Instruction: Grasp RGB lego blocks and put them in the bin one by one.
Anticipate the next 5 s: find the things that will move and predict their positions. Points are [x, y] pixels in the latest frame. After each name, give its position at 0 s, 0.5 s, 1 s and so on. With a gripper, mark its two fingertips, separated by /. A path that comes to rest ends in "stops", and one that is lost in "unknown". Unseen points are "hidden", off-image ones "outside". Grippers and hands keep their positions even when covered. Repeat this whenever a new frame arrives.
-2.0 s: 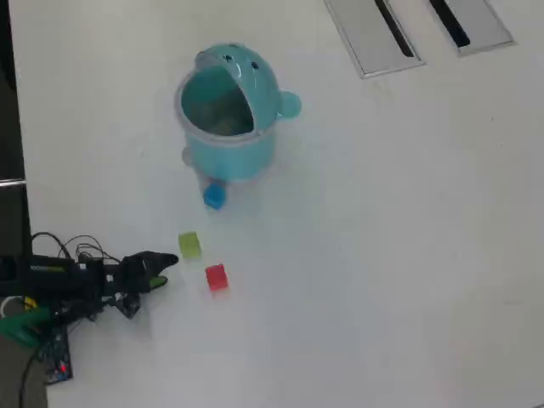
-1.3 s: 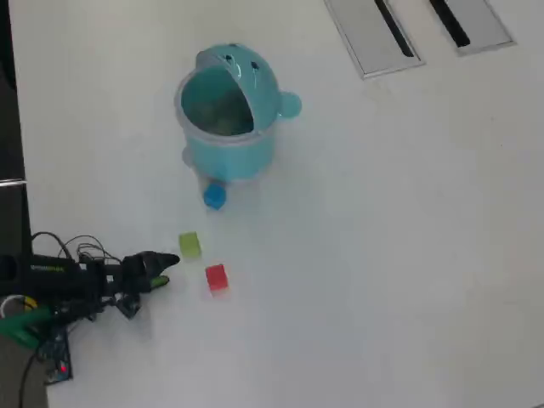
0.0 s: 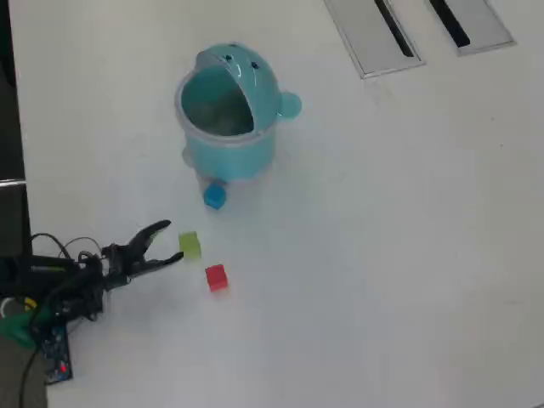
red block: [217, 277] [217, 277] [217, 277] [217, 277] [217, 277] [217, 271] [210, 241] [187, 202] [164, 163] [167, 129] [186, 105]
gripper: [174, 226]/[181, 247] [178, 242]/[183, 261] [193, 251]/[197, 269] [208, 257]/[211, 275] [217, 270]/[219, 286] [221, 265]/[223, 278] [215, 233]/[219, 246] [190, 194]/[197, 207] [164, 156]/[175, 167] [164, 114]/[176, 122] [184, 90]/[196, 97]

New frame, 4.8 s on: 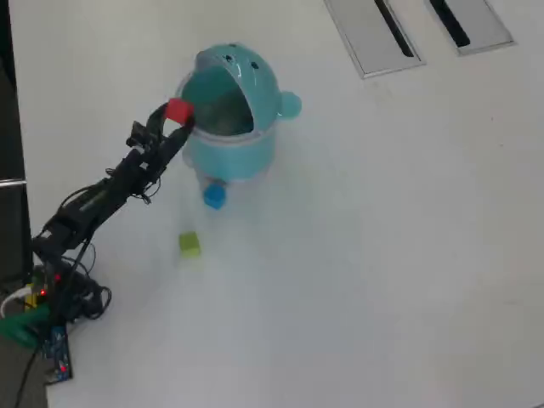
red block: [178, 110] [196, 105] [214, 129] [242, 131] stops
green block: [190, 245] [190, 245] [190, 245] [190, 245] [190, 245] [190, 245] [189, 245] [189, 244] [189, 244] [190, 241] [195, 225]
gripper: [176, 104]/[188, 111] [194, 95]/[205, 101] [191, 95]/[204, 100] [179, 117]/[192, 122] [174, 157]/[188, 166] [174, 203]/[185, 214] [177, 230]/[186, 244] [177, 235]/[185, 249] [183, 237]/[191, 251] [192, 234]/[200, 248] [198, 229]/[203, 240]

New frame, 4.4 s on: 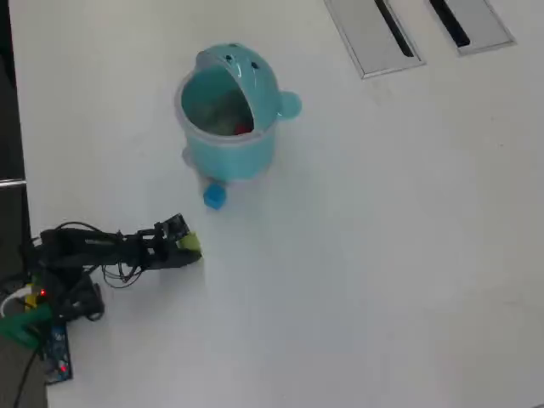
green block: [189, 244] [194, 228] [196, 203] [180, 142] [181, 123] [194, 106] [195, 102] [237, 123] stops
gripper: [192, 234]/[200, 248] [195, 235]/[201, 246] [206, 193]/[212, 206] [184, 124]/[195, 136] [179, 109]/[191, 118] [192, 91]/[204, 99] [195, 90]/[207, 97] [192, 91]/[205, 98] [184, 106]/[197, 113] [167, 134]/[181, 142] [145, 146]/[164, 157]

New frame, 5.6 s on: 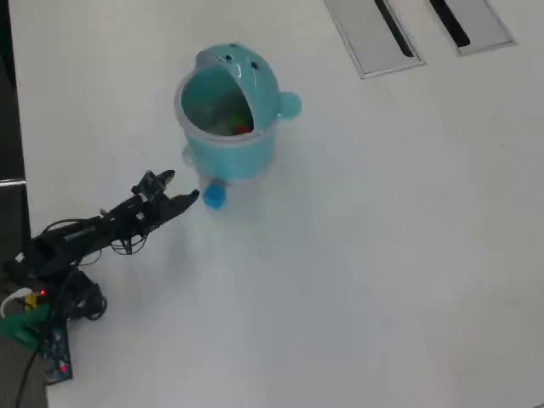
blue block: [215, 196] [215, 196] [215, 196] [216, 197] [219, 197] [218, 194] [212, 181] [205, 165] [189, 132] [192, 111] hidden
gripper: [180, 171]/[195, 185] [186, 182]/[200, 195] [198, 182]/[211, 195] [211, 189]/[223, 202] [220, 188]/[228, 197] [219, 185]/[226, 195] [211, 169]/[219, 181] [204, 157]/[213, 169] [186, 119]/[197, 129] [190, 97]/[202, 105] [204, 93]/[215, 100]

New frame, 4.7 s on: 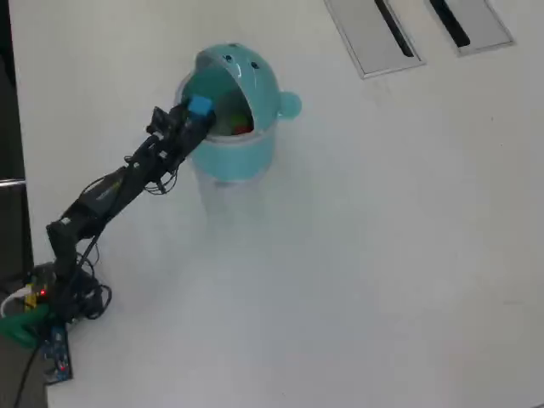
blue block: [200, 107] hidden hidden hidden [212, 134] stops
gripper: [197, 99]/[209, 106] [205, 89]/[216, 96] [200, 96]/[213, 103] [185, 105]/[197, 112] [165, 117]/[179, 126] [158, 135]/[174, 147] [149, 142]/[165, 157] [161, 160]/[176, 178] [163, 170]/[177, 188] [160, 189]/[173, 208] [160, 206]/[172, 224]

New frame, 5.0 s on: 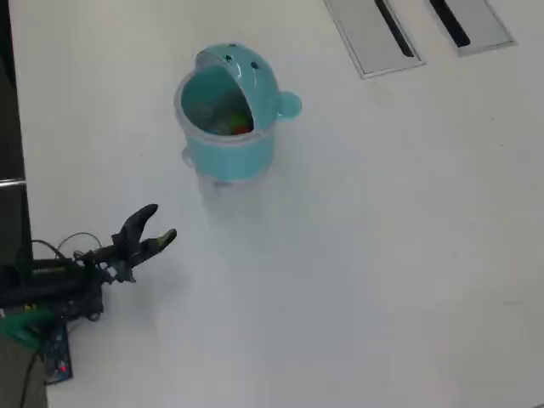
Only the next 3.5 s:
gripper: [160, 206]/[172, 224] [168, 221]/[176, 236] [180, 240]/[181, 255] [182, 253]/[176, 266] [178, 261]/[168, 274] stops

